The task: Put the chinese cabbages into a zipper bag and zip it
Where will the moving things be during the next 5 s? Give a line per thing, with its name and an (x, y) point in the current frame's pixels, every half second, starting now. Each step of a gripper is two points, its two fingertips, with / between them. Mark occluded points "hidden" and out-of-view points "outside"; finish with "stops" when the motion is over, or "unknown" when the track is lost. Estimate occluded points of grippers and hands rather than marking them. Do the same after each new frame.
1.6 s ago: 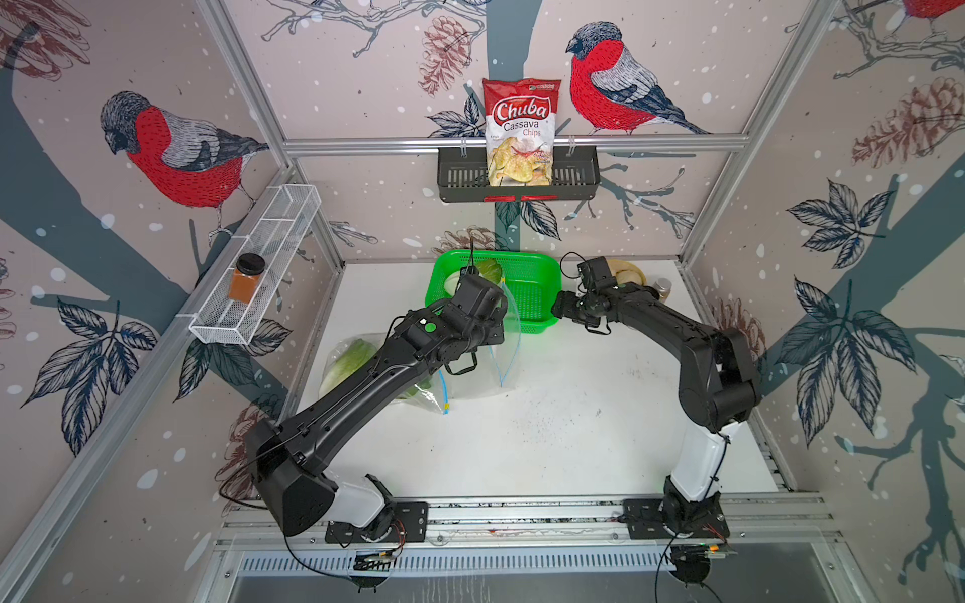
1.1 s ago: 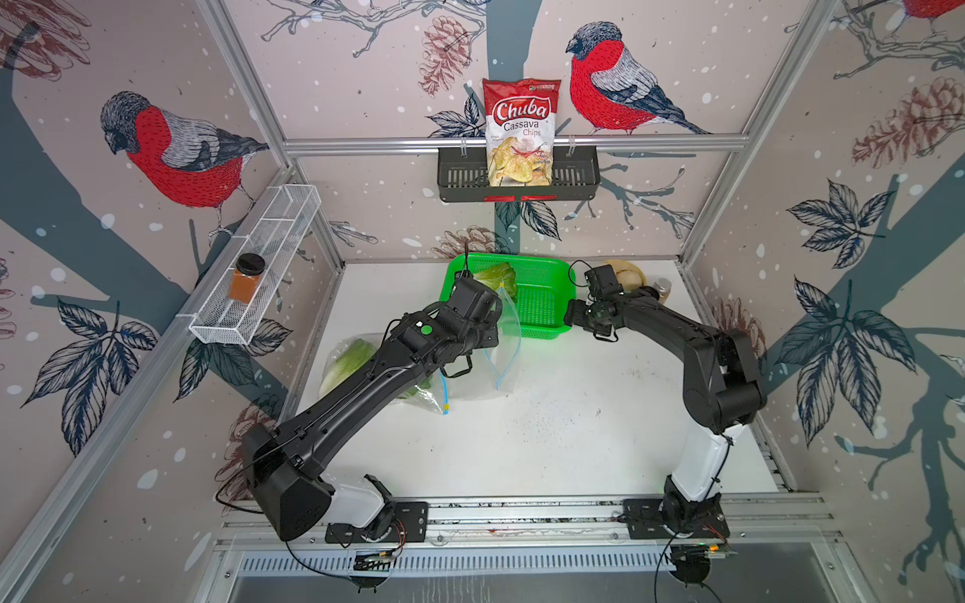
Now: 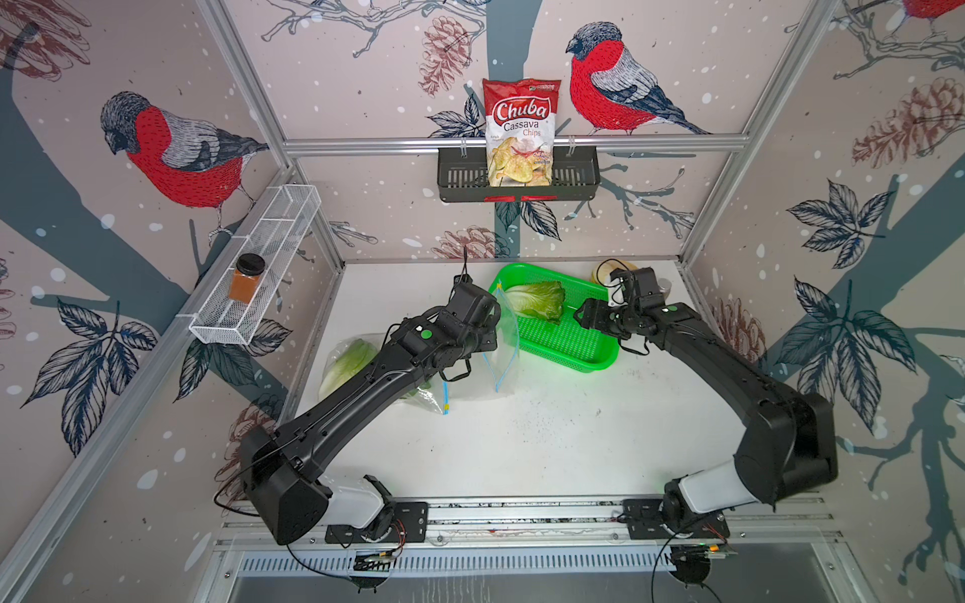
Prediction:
chinese cabbage: (532, 300) (534, 301) (535, 301) (537, 296) (554, 281) (567, 294) (561, 309) (561, 318) (546, 335) (538, 339) (531, 347)
clear zipper bag with white label: (473, 350) (478, 351) (481, 351) (481, 351) (481, 349) (484, 350) (487, 351) (488, 351) stops
robot's left gripper: (482, 329)/(483, 329) (496, 330)/(497, 329) (498, 330)/(499, 330) (499, 327)/(500, 327) (502, 325)/(502, 325) (512, 327)/(512, 327) (517, 323)/(517, 323) (516, 309)/(517, 309) (530, 312)/(530, 312) stops
robot's right gripper: (575, 315)/(600, 323) (555, 295)/(575, 304) (543, 298)/(556, 305) (544, 296)/(545, 296) (562, 275)/(563, 276) (596, 288)/(597, 289) (571, 310)/(572, 310) (572, 318)/(573, 318) (551, 334)/(553, 333) (542, 331)/(544, 331) (535, 331)/(547, 327)

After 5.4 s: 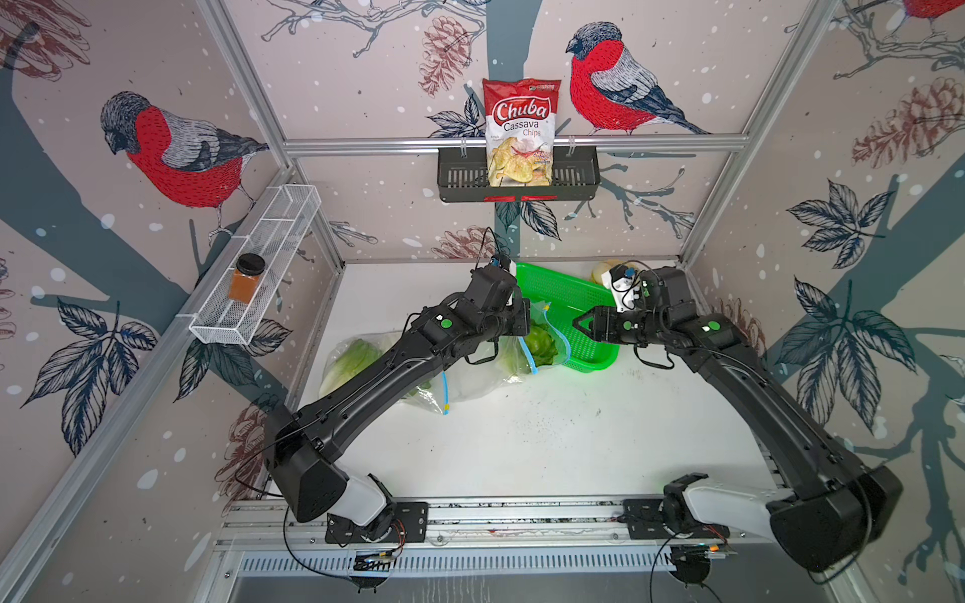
chinese cabbage: (526, 350) (526, 350) (520, 353) (511, 371) stops
robot's left gripper: (525, 310)/(526, 310) (524, 309)/(524, 309) (520, 303)/(521, 303) (504, 292)/(505, 293) (512, 301)/(513, 301) (513, 302)/(514, 303) (513, 302)/(514, 302) (508, 297)/(509, 297) stops
robot's right gripper: (574, 323)/(588, 325) (561, 342)/(568, 343) (550, 327)/(550, 327) (530, 319)/(531, 320) (551, 290)/(560, 290) (581, 300)/(587, 298) (559, 305)/(565, 299) (546, 312)/(547, 308) (556, 303)/(562, 297) (539, 301)/(542, 295) (547, 299)/(547, 299)

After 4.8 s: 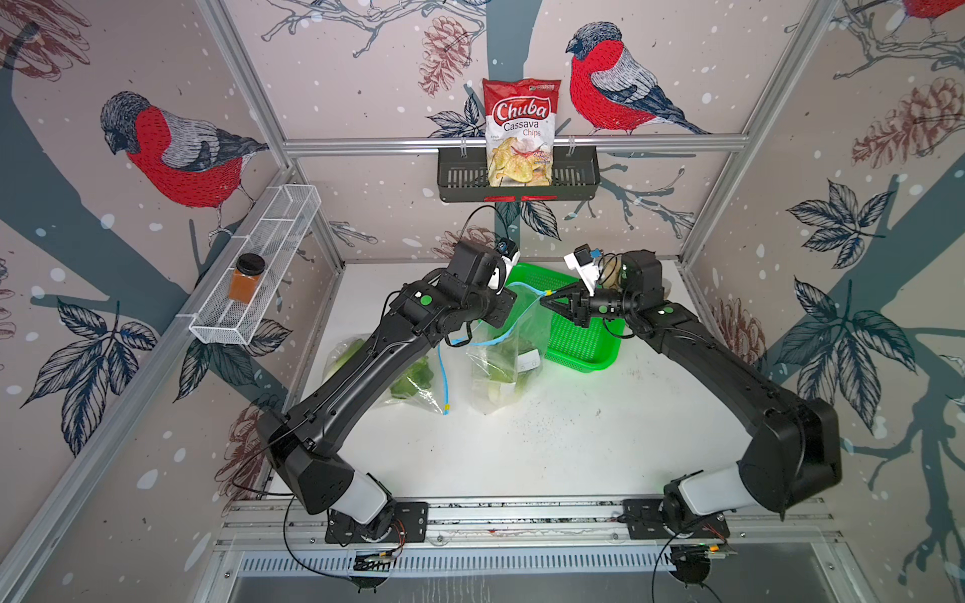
chinese cabbage: (502, 371) (517, 369) (521, 364) (524, 361) (527, 363) (539, 367) (542, 366) stops
clear zipper bag with white label: (504, 348) (514, 347) (518, 347) (522, 347) (523, 347) (529, 348) (534, 347) stops
robot's left gripper: (505, 295)/(506, 295) (504, 292)/(505, 292) (513, 294)/(514, 294) (517, 297)/(518, 298) (517, 297)/(517, 298) (505, 280)/(518, 289) (555, 285)/(565, 297) (563, 292)/(569, 302) (564, 298)/(565, 301) (556, 296)/(558, 298) (533, 303)/(534, 305)
robot's right gripper: (541, 301)/(542, 298) (550, 298)/(550, 298) (553, 316)/(556, 314) (558, 308)/(563, 302) (559, 307)/(559, 307) (561, 304)/(561, 303) (559, 303)/(559, 302) (558, 305)/(558, 305) (558, 306)/(559, 305) (559, 303)/(560, 303) (565, 298)/(565, 297)

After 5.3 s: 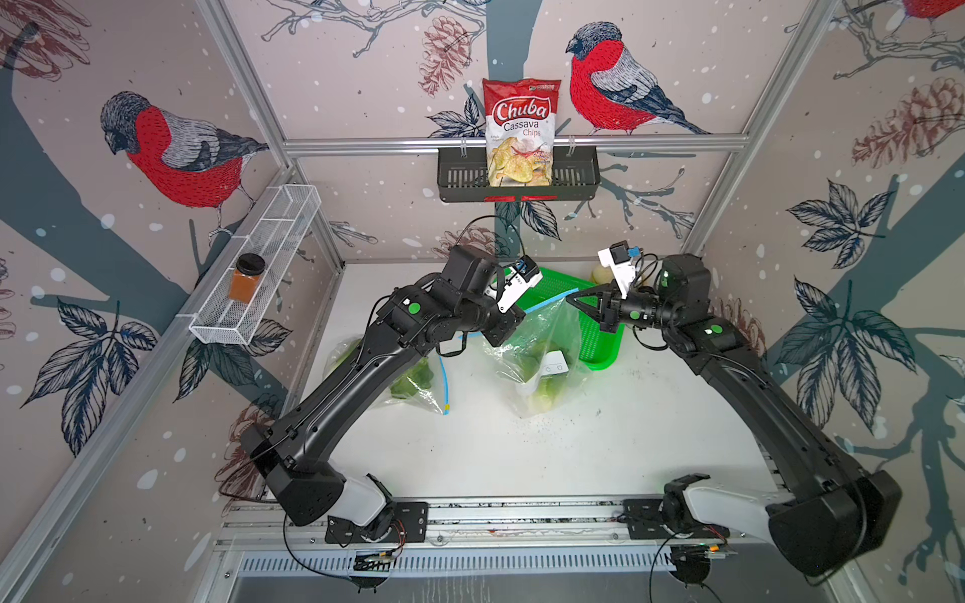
chinese cabbage: (549, 375) (547, 375) (540, 375) (535, 373) (536, 374) (533, 375) (508, 384) (501, 381) (493, 379) stops
clear zipper bag with white label: (537, 356) (539, 357) (537, 357) (530, 354) (530, 356) (526, 358) (499, 366) (486, 357) (473, 348) (467, 345) (466, 343)
robot's left gripper: (519, 312)/(521, 314) (497, 325)/(499, 327) (479, 331)/(481, 333) (469, 331)/(471, 332) (464, 334)/(466, 335) (456, 341)/(458, 341) (435, 346)/(438, 346) (414, 330)/(417, 329) (393, 335)/(422, 329) (346, 354)/(389, 337) (354, 379)/(392, 364)
robot's right gripper: (568, 296)/(568, 296) (573, 297)/(573, 297) (575, 301)/(575, 301) (569, 302)/(569, 301) (576, 296)/(577, 296) (570, 303)/(570, 303) (537, 318)/(537, 318) (515, 302)/(525, 298) (558, 289)/(578, 286) (635, 326)/(670, 341) (660, 347)/(696, 367)

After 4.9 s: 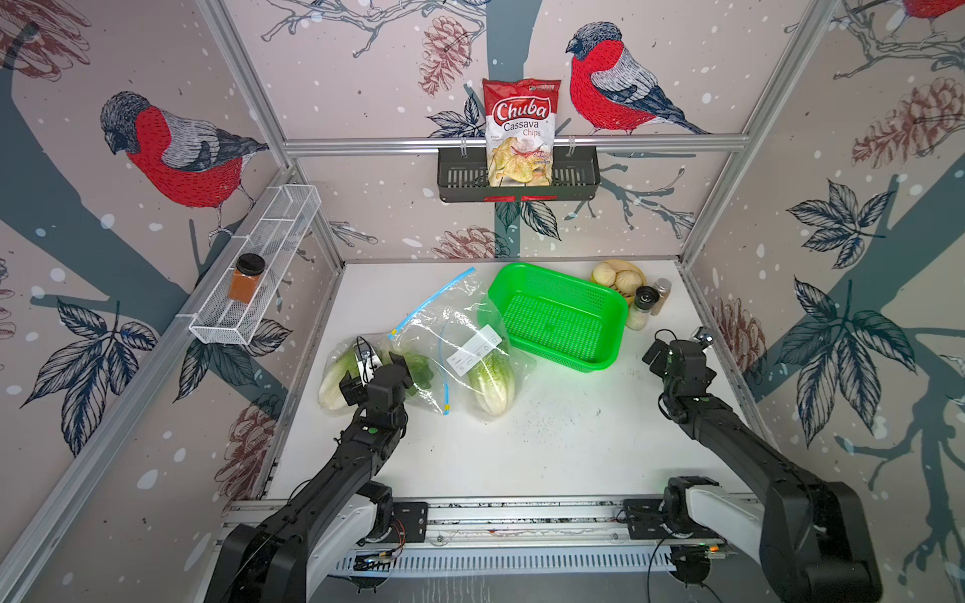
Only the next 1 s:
robot's left gripper: (349, 372)/(388, 356) (366, 344)/(403, 335) (366, 340)/(403, 334)
robot's right gripper: (660, 344)/(696, 365) (642, 327)/(676, 342) (622, 334)/(659, 340)

